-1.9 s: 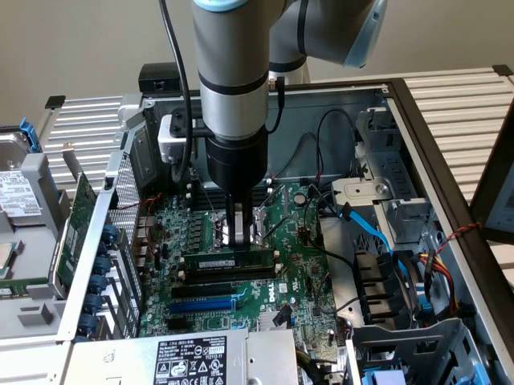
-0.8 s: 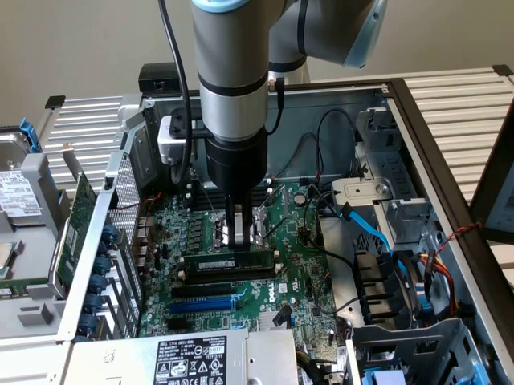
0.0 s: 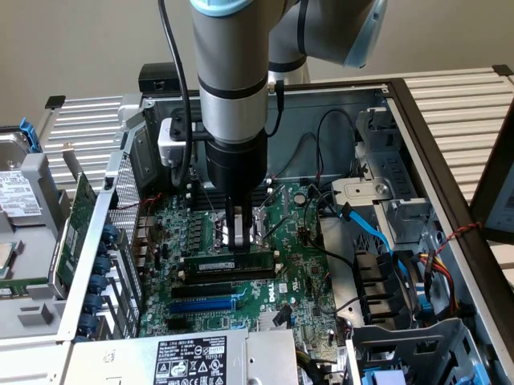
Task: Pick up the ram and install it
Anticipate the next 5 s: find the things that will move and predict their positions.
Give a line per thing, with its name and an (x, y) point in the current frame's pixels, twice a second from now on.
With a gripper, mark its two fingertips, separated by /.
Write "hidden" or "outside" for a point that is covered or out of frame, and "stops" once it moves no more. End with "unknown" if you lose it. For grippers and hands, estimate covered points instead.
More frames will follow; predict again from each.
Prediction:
black robot gripper: (242, 261)/(242, 257) (242, 261)/(242, 257) (242, 263)/(242, 257) (242, 268)/(241, 257) (240, 270)/(238, 255) (238, 270)/(236, 252) (237, 266)/(235, 249) (236, 263)/(235, 250) (235, 260)/(235, 251) (233, 259)/(233, 251) (231, 259)/(231, 252)

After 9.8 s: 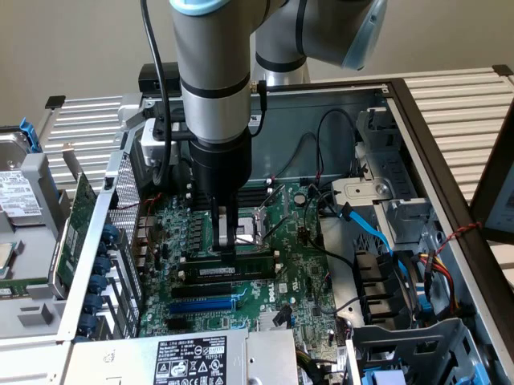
black robot gripper: (228, 263)/(228, 259) (228, 263)/(228, 259) (228, 263)/(228, 259) (228, 264)/(228, 260) (228, 264)/(228, 260) (228, 263)/(228, 259) (228, 261)/(228, 257) (228, 260)/(228, 256) (227, 258)/(227, 254) (227, 253)/(227, 249) (226, 246)/(226, 242)

